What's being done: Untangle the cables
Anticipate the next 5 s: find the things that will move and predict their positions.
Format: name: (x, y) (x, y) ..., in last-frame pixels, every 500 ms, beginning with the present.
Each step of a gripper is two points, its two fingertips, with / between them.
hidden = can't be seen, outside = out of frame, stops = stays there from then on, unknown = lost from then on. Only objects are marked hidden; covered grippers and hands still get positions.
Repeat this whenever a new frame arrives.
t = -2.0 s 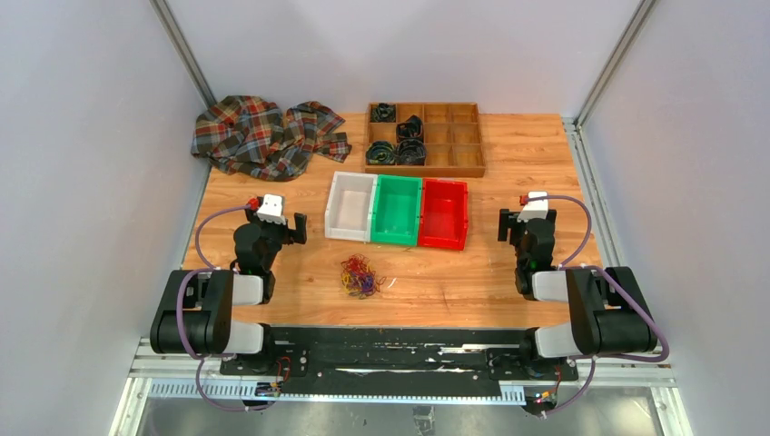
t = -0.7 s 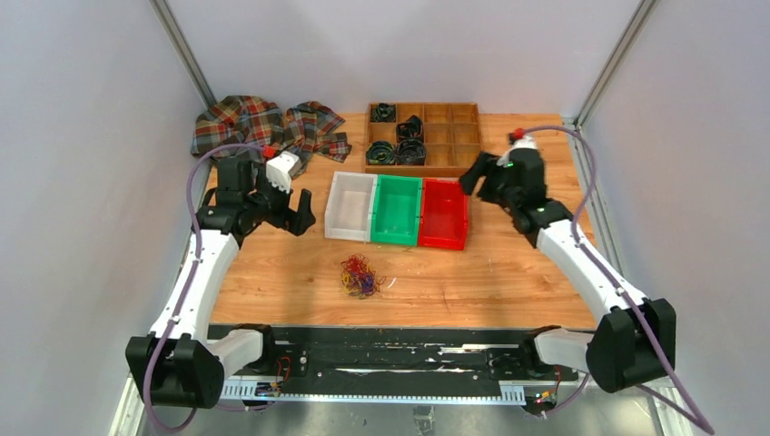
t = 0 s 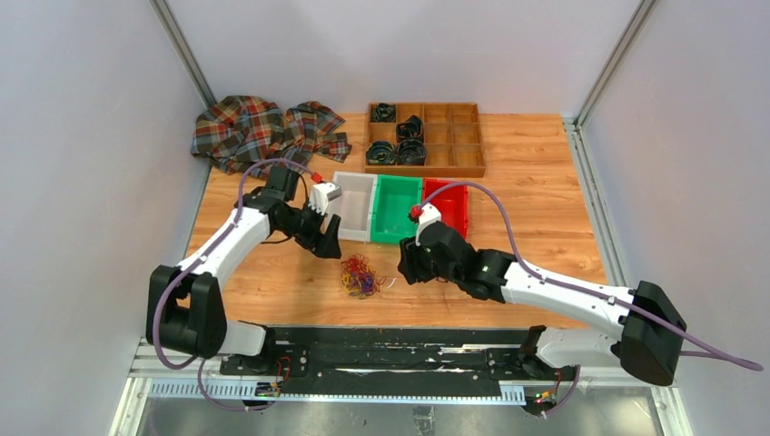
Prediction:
tangled multicolored cable bundle: (360, 277) (360, 277) (360, 277) (360, 277) (360, 277) (360, 277) (360, 277) (365, 273) (348, 264) stops
thin red cable: (357, 271) (357, 271) (357, 271) (357, 271) (357, 271) (357, 271) (358, 269) (362, 264) (349, 256) stops
thin red cable: (360, 275) (360, 275) (360, 275) (360, 275) (360, 275) (360, 275) (360, 275) (365, 270) (349, 261) stops
robot's left gripper: (325, 243)/(341, 255) (344, 252)/(353, 260) (349, 261)/(349, 261) (346, 254)/(347, 255) (338, 263)/(343, 272) (340, 251)/(346, 263) (345, 250)/(351, 258) (352, 253)/(352, 253) (345, 246)/(345, 246) (340, 245)/(340, 245) (337, 243)/(337, 243)
robot's right gripper: (400, 267)/(414, 260) (406, 267)/(417, 262) (408, 265)/(415, 262) (404, 264)/(410, 261) (402, 261)/(411, 257) (402, 262)/(409, 259) (403, 261)/(408, 259) (404, 260)/(407, 258) (365, 251)/(379, 241) (345, 247)/(359, 236) (343, 256)/(356, 242)

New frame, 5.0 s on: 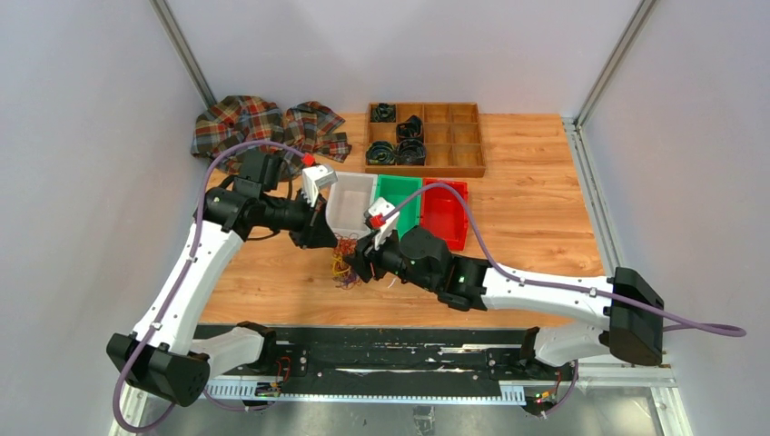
tangled multicolored cable bundle: (345, 263) (348, 271) (336, 257) (332, 261) (329, 286) (378, 282) (374, 278) (361, 275) (349, 278) (349, 276) (346, 270)
thin red cable: (345, 255) (348, 263) (339, 251) (335, 255) (333, 268) (358, 246) (339, 222) (318, 204) (312, 201) (294, 192) (254, 172)
thin red cable: (345, 260) (349, 270) (339, 256) (335, 261) (332, 283) (378, 282) (374, 278) (363, 278) (354, 282) (353, 280) (347, 277)
robot's left gripper: (337, 243)/(338, 243) (336, 244)/(336, 244) (337, 244)/(337, 245) (335, 245)/(335, 246) (339, 237)/(339, 237) (335, 207)/(335, 207) (322, 175)/(322, 175) (291, 139)/(291, 139) (286, 136)/(286, 136) (285, 136)/(285, 136) (213, 85)/(213, 85)
robot's right gripper: (343, 256)/(356, 242) (339, 245)/(353, 231) (336, 233)/(351, 221) (325, 236)/(344, 221) (329, 247)/(347, 234) (358, 266)/(375, 256) (362, 268)/(378, 259) (366, 275)/(382, 267) (347, 261)/(369, 243) (321, 235)/(337, 221) (351, 273)/(362, 265)

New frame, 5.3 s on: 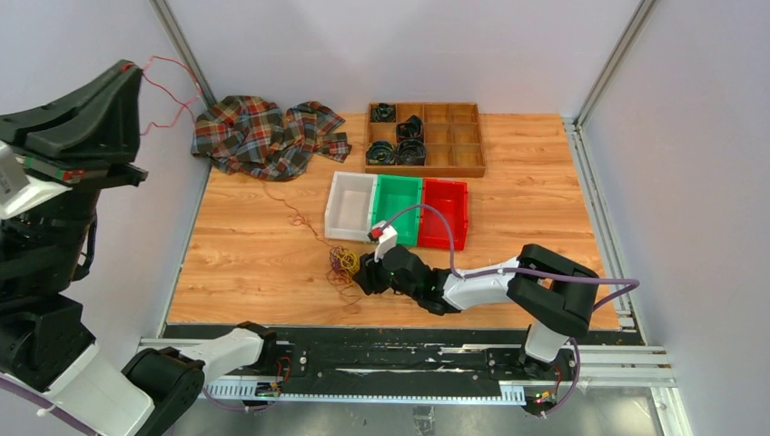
tangled multicolored cable bundle: (344, 266) (328, 275) (316, 285) (316, 289) (316, 288) (318, 289) (319, 290) (345, 289) (384, 287) (377, 285) (377, 285)
thin red cable: (235, 163) (219, 165) (227, 175) (238, 189) (244, 208) (250, 213) (244, 207) (281, 233) (339, 267) (349, 267) (352, 264)
thin red cable: (344, 276) (324, 285) (311, 294) (309, 297) (309, 296) (310, 297) (310, 297) (337, 294) (375, 289) (369, 287) (369, 286)
robot's left gripper: (139, 57)/(139, 57) (110, 44)/(110, 44) (166, 63)/(166, 63) (178, 72)/(178, 72) (197, 113)/(197, 113) (219, 116)/(219, 116) (192, 108)/(192, 108) (244, 167)/(244, 167) (278, 215)/(301, 237) (329, 244)/(335, 273) (346, 266)/(346, 271)
robot's right gripper: (353, 276)/(364, 269) (352, 270)/(371, 258) (304, 257)/(321, 233) (275, 271)/(288, 248) (311, 248)/(312, 247) (306, 272)/(321, 249) (281, 270)/(287, 259) (336, 235)/(337, 234) (362, 245)/(362, 244) (361, 239)/(361, 238) (356, 238)/(357, 237)

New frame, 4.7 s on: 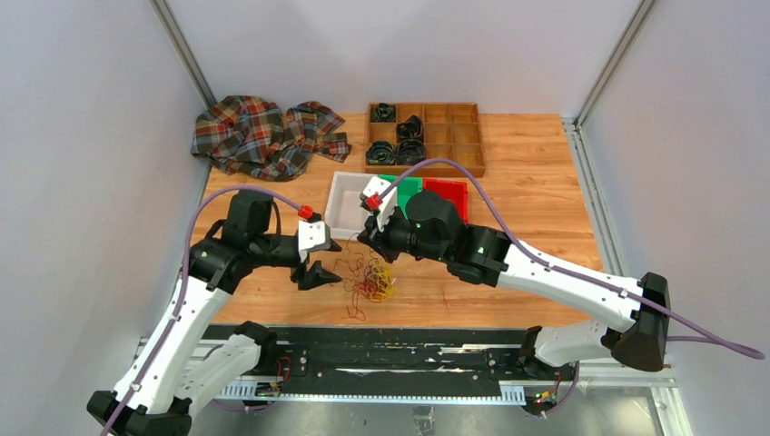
tangled multicolored cable bundle: (374, 284) (379, 286) (385, 288) (403, 287) (403, 294) (402, 294) (402, 294) (402, 294) (402, 292) (399, 289) (393, 284)
thin red cable: (354, 267) (349, 261) (344, 253) (321, 213) (342, 156) (349, 188) (351, 206) (349, 213) stops
thin red cable: (366, 285) (371, 287) (378, 289) (396, 287) (395, 290) (393, 289) (393, 289) (393, 289) (393, 288) (391, 286) (384, 282)
robot's left gripper: (341, 251)/(343, 278) (346, 255)/(346, 255) (329, 229)/(329, 229) (319, 171)/(319, 171) (337, 105)/(337, 105) (352, 133)/(352, 133) (350, 179)/(350, 179) (349, 211)/(349, 211) (348, 176)/(365, 205) (354, 200)/(361, 234) (356, 233)/(362, 262)
robot's right gripper: (358, 238)/(358, 237) (356, 238)/(356, 237) (381, 239)/(382, 238) (394, 249)/(395, 248) (389, 253)/(390, 253) (391, 254)/(392, 253) (391, 252)/(392, 252) (395, 250)/(396, 249) (397, 248)/(398, 247) (383, 241)/(384, 240) (370, 235)/(371, 234)

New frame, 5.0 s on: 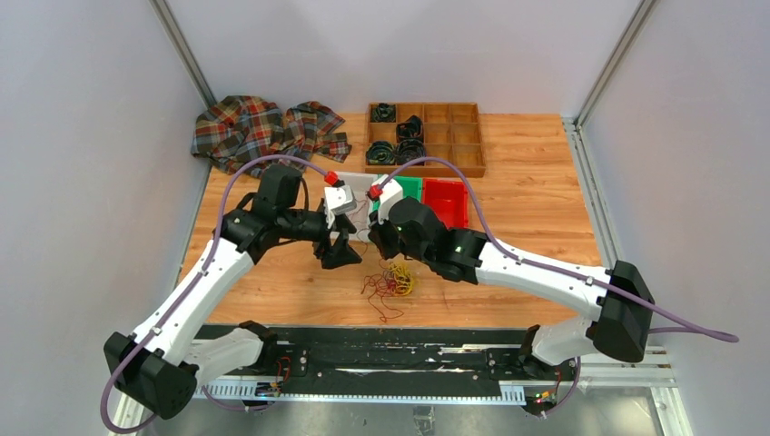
tangled multicolored cable bundle: (392, 283) (388, 282) (384, 278) (383, 276) (356, 250) (367, 263) (374, 279) (377, 290) stops
thin red cable: (384, 282) (380, 279) (378, 273) (377, 271) (353, 247) (357, 253) (357, 217) (336, 140) (298, 120) (344, 187) (341, 184)
robot's left gripper: (356, 233)/(362, 260) (361, 222)/(372, 235) (364, 227)/(370, 230) (366, 224)/(366, 224) (363, 208)/(363, 208) (357, 213)/(357, 213) (349, 170)/(349, 170) (307, 80)/(307, 80) (284, 59)/(284, 59) (332, 125)/(332, 125) (345, 143)/(345, 143)
robot's right gripper: (370, 234)/(370, 234) (370, 237)/(370, 236) (372, 227)/(372, 226) (370, 227)/(371, 226) (360, 238)/(376, 229) (353, 235)/(361, 231) (373, 266)/(382, 262) (375, 278)/(388, 272) (378, 278)/(390, 273) (381, 269)/(400, 260) (390, 268)/(412, 260)

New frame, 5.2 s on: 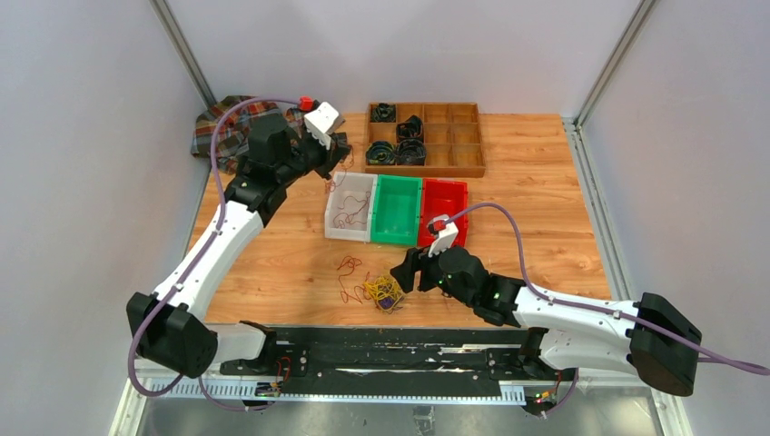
thin red cable: (340, 183) (335, 189) (353, 194) (352, 207) (349, 213) (353, 216) stops
robot's left gripper: (348, 148)/(348, 148) (347, 127)/(347, 127) (354, 145)/(354, 145) (363, 173)/(363, 173) (363, 189)/(363, 189) (358, 194)/(368, 204) (349, 177)/(369, 197) (350, 199)/(363, 216) (360, 224)/(363, 246) (358, 232)/(359, 243) (361, 217)/(361, 217)
robot's right gripper: (392, 269)/(414, 261) (393, 270)/(415, 261) (393, 270)/(415, 262) (397, 270)/(419, 262) (403, 255)/(426, 247) (405, 252)/(428, 244) (403, 252)/(426, 243) (407, 261)/(430, 251) (406, 259)/(430, 249) (408, 257)/(430, 248) (412, 254)/(433, 246)

